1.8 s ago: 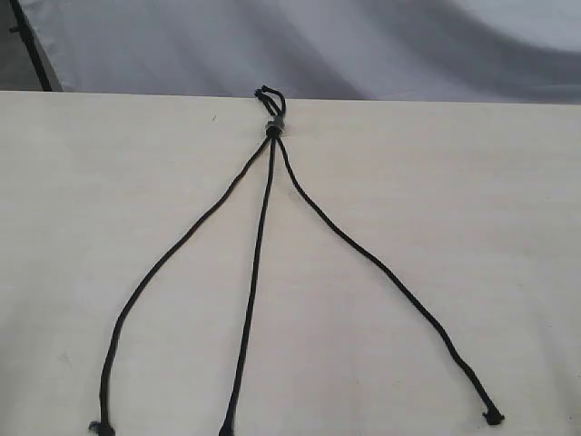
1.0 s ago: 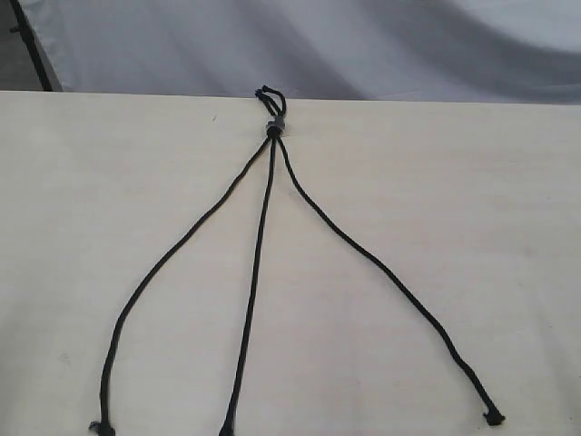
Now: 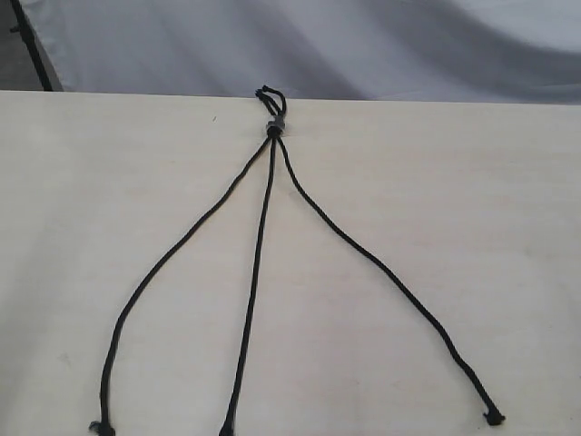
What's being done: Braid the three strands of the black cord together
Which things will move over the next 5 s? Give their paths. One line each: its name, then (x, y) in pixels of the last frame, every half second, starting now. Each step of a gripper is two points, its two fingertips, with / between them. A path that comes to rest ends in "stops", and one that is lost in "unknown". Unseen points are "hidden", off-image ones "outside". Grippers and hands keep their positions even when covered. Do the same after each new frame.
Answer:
black three-strand cord: (261, 268) (261, 268) (261, 268) (265, 268) (286, 255) (302, 247) (287, 257) (247, 258) (255, 255) (261, 254) (261, 254)
robot's left gripper: outside outside outside outside outside outside outside outside outside (32, 224)/(60, 224) (277, 209)/(307, 233)
robot's right gripper: outside (403, 218)/(466, 211) (238, 310)/(294, 280) (248, 331)/(276, 315) (332, 218)/(334, 217) (425, 232)/(427, 231) (365, 294)/(367, 293) (316, 223)/(318, 221) (438, 201)/(440, 201) (432, 195)/(487, 184) (434, 155)/(492, 143)

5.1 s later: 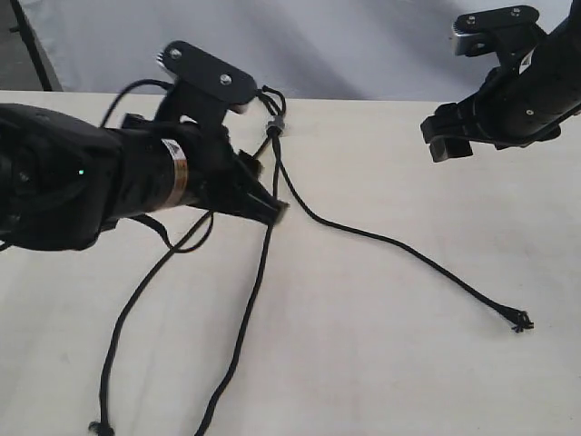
black three-strand cord: (261, 254) (261, 254) (262, 254) (259, 251) (245, 240) (253, 252) (261, 263) (258, 262) (255, 260) stops
robot's left gripper: (223, 162)/(257, 181) (227, 270)/(261, 286) (245, 311)/(277, 329) (257, 325)/(261, 327) (145, 217)/(146, 218) (95, 256)/(96, 257) (200, 321)/(201, 322) (168, 236)/(170, 237) (115, 242)/(117, 242) (93, 210)/(138, 222) (71, 146)/(72, 146)
robot's right gripper: (434, 155)/(492, 143) (434, 155)/(491, 143) (432, 155)/(490, 144) (432, 155)/(490, 144) (432, 155)/(490, 144) (428, 162)/(484, 152) (428, 162)/(484, 152) (426, 162)/(483, 152) (425, 161)/(481, 153) (290, 245)/(340, 216) (215, 382)/(263, 337)

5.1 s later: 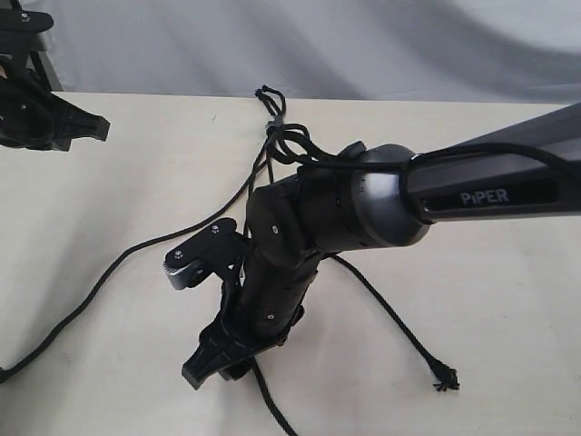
black three-strand cord: (252, 260) (265, 240) (273, 231) (276, 238) (269, 237) (263, 235) (258, 235) (258, 238) stops
robot's left gripper: (72, 144)/(72, 144) (72, 144)/(72, 144) (71, 146)/(71, 146) (71, 146)/(72, 146) (71, 146)/(72, 146) (71, 146)/(72, 146) (71, 146)/(72, 146) (71, 145)/(72, 145) (71, 145)/(72, 145) (223, 206)/(223, 206) (253, 313)/(281, 329)
robot's right gripper: (220, 378)/(259, 340) (260, 326)/(261, 324) (366, 206)/(367, 204) (359, 266)/(360, 265) (277, 212)/(278, 210) (426, 122)/(428, 121) (441, 203)/(442, 202) (438, 219)/(439, 218) (430, 239)/(434, 237) (437, 120)/(497, 97) (441, 130)/(501, 106)

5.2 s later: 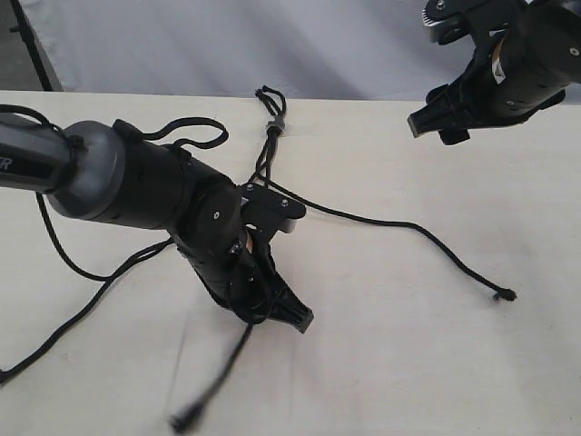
black three-strand cord: (254, 242) (247, 224) (244, 227) (249, 238) (255, 231) (251, 234) (251, 234) (251, 234) (261, 226) (275, 217) (272, 227)
robot's left gripper: (262, 318)/(271, 324) (238, 246)/(239, 248) (135, 214)/(136, 215) (187, 306)/(188, 307) (149, 201)/(151, 202) (123, 240)/(142, 252) (95, 153)/(115, 163) (43, 140)/(45, 140) (50, 138)/(51, 138) stops
robot's right gripper: (440, 129)/(501, 105) (434, 124)/(494, 100) (432, 123)/(492, 99) (428, 119)/(488, 95) (425, 115)/(484, 91) (417, 112)/(475, 90) (371, 131)/(428, 117) (192, 307)/(243, 272) (229, 295)/(231, 293) (351, 194)/(352, 193) (309, 293)/(310, 291)

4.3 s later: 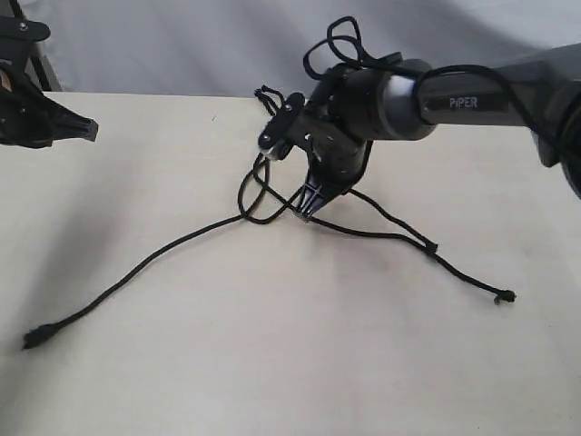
black three-strand cord: (277, 213) (273, 223) (270, 234) (271, 242) (279, 245) stops
robot's left gripper: (51, 138)/(51, 138) (54, 135)/(54, 136) (53, 137)/(54, 137) (53, 137)/(54, 137) (54, 137)/(54, 137) (68, 139)/(69, 140) (81, 137)/(81, 137) (85, 144)/(85, 144) (218, 205)/(219, 206) (272, 261)/(319, 281) (305, 296)/(338, 312)
robot's right gripper: (336, 184)/(337, 183) (351, 244)/(352, 242) (273, 283)/(274, 281) (343, 207)/(345, 205) (368, 253)/(370, 251) (374, 254)/(376, 252) (360, 245)/(369, 233) (363, 238)/(373, 224) (446, 104)/(466, 93) (450, 112)/(470, 104) (447, 109)/(466, 102)

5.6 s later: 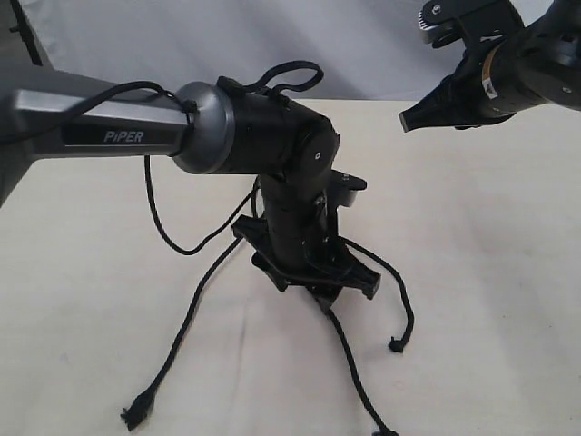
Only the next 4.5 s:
black three-strand cord: (282, 247) (282, 247) (268, 247) (256, 244) (257, 242) (260, 244) (263, 245) stops
robot's left gripper: (293, 291)/(336, 311) (309, 286)/(351, 301) (279, 308)/(312, 325) (282, 319)/(284, 320) (241, 242)/(243, 244) (198, 233)/(199, 235) (225, 285)/(227, 286) (244, 313)/(246, 314) (207, 284)/(225, 306) (127, 154)/(127, 155)
robot's right gripper: (446, 109)/(465, 101) (446, 109)/(465, 101) (444, 113)/(463, 105) (443, 112)/(463, 105) (443, 112)/(462, 105) (442, 111)/(461, 104) (433, 108)/(452, 101) (431, 108)/(450, 102) (430, 109)/(449, 103) (357, 149)/(377, 144)

